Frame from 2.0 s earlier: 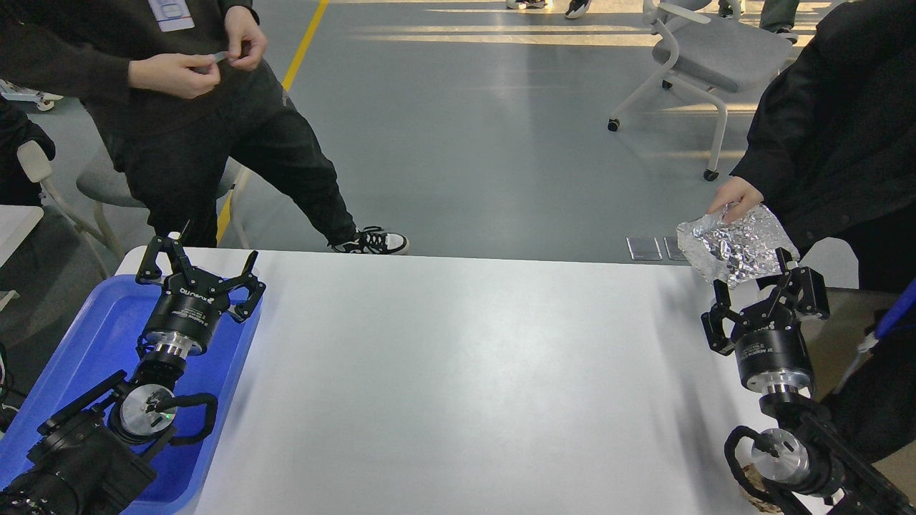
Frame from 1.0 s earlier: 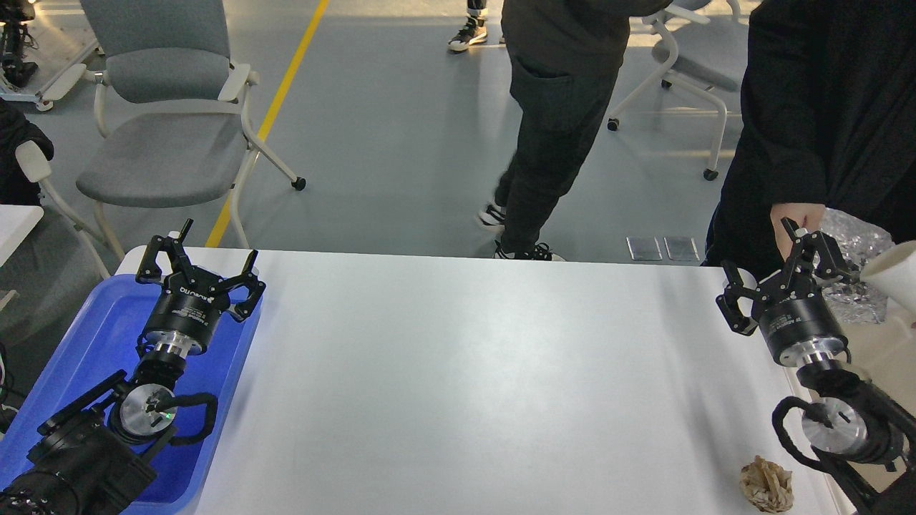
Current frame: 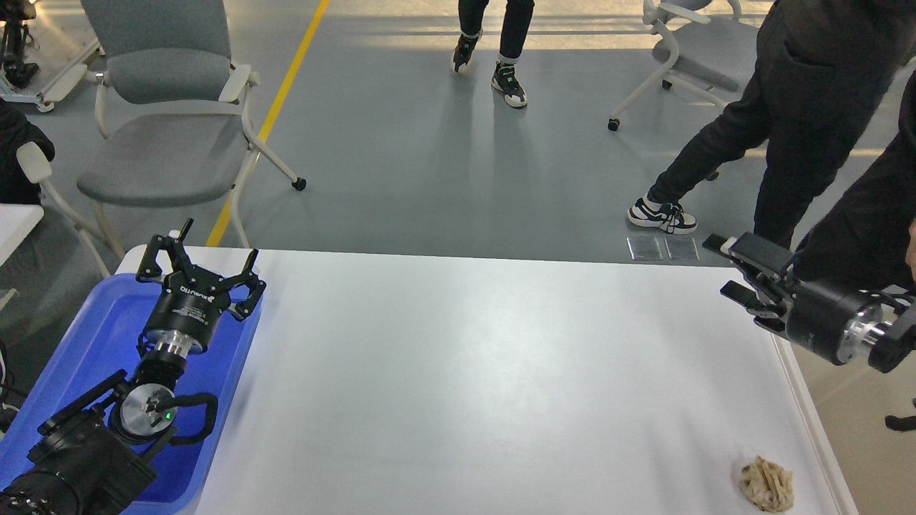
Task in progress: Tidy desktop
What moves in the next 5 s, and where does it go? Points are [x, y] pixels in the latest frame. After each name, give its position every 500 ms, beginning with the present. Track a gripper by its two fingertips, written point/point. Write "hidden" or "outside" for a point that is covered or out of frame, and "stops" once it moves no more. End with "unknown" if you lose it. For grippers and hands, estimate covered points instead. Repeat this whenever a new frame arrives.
crumpled brown paper ball: [766, 485] [766, 485] [766, 485] [766, 485] [766, 485] [767, 484] [775, 478] [792, 472] [830, 403] [855, 338] [887, 301]
robot's right gripper: [711, 229]/[726, 271] [707, 338]/[756, 335] [734, 446]/[781, 423] [727, 480]/[772, 454] [722, 479]/[766, 454] [722, 477]/[754, 460] [744, 464]/[744, 464] [758, 461]/[758, 461] [791, 388]/[791, 388] [810, 311]/[810, 311] [845, 275]/[845, 275]

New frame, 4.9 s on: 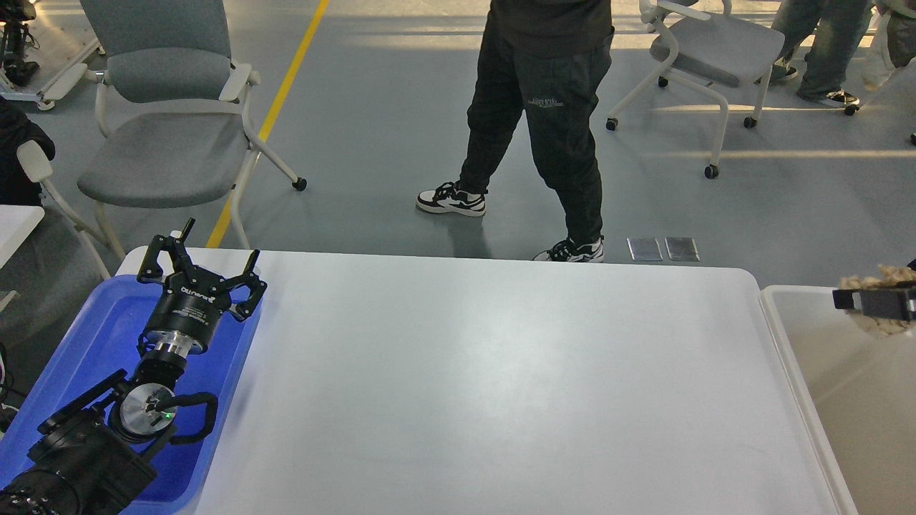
crumpled brown paper ball: [882, 300] [903, 303] hidden hidden [905, 421] [897, 414] hidden hidden hidden hidden hidden
robot's right gripper: [836, 278]/[836, 278] [885, 275]/[885, 275] outside outside outside [914, 373]/outside outside outside [912, 272]/[860, 312] [842, 244]/[777, 273] [819, 249]/[754, 276]

